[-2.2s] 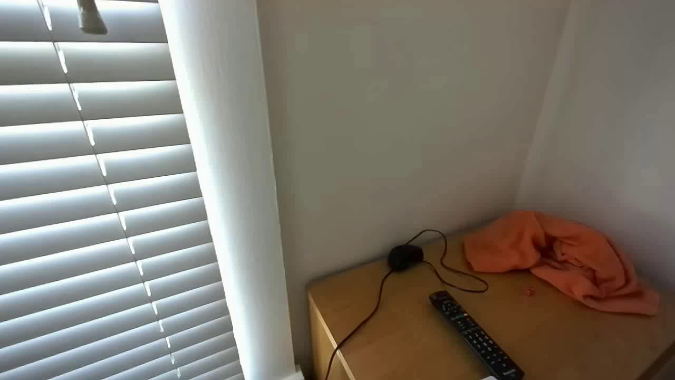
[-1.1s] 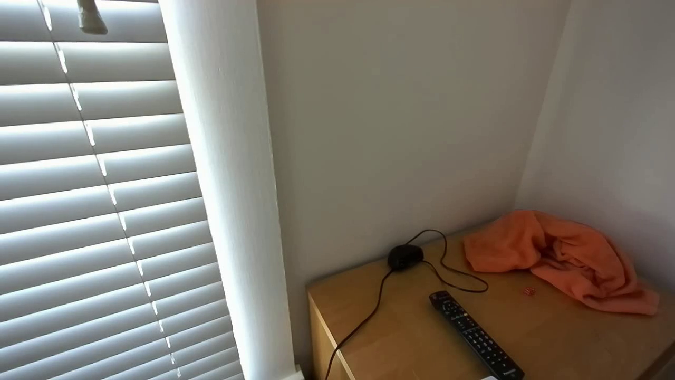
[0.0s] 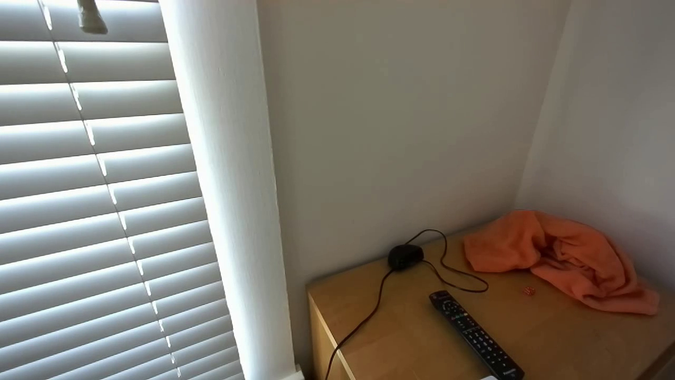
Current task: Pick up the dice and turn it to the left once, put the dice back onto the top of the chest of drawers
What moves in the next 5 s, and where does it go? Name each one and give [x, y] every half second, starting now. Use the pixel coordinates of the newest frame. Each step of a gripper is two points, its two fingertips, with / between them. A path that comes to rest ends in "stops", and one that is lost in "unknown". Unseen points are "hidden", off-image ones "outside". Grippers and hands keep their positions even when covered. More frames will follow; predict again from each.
gripper: outside outside outside/[662, 217] outside/[629, 219] [634, 263]/[578, 242] [616, 268]/[566, 246] [603, 286]/[555, 264] [581, 298]/[539, 277] [566, 297]/[529, 276] [558, 301]/[522, 279] [543, 301]/[523, 288]

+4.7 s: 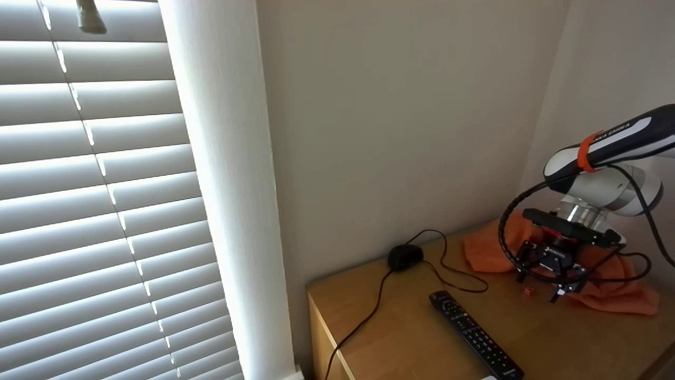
gripper: [552, 302]/[521, 283] [537, 297]/[527, 290] [540, 296]/[520, 284] [551, 296]/[519, 276] [538, 294]/[527, 287] [533, 290]/[526, 286] [534, 280]/[527, 276] [543, 287]/[536, 284] [545, 290]/[538, 286] stops

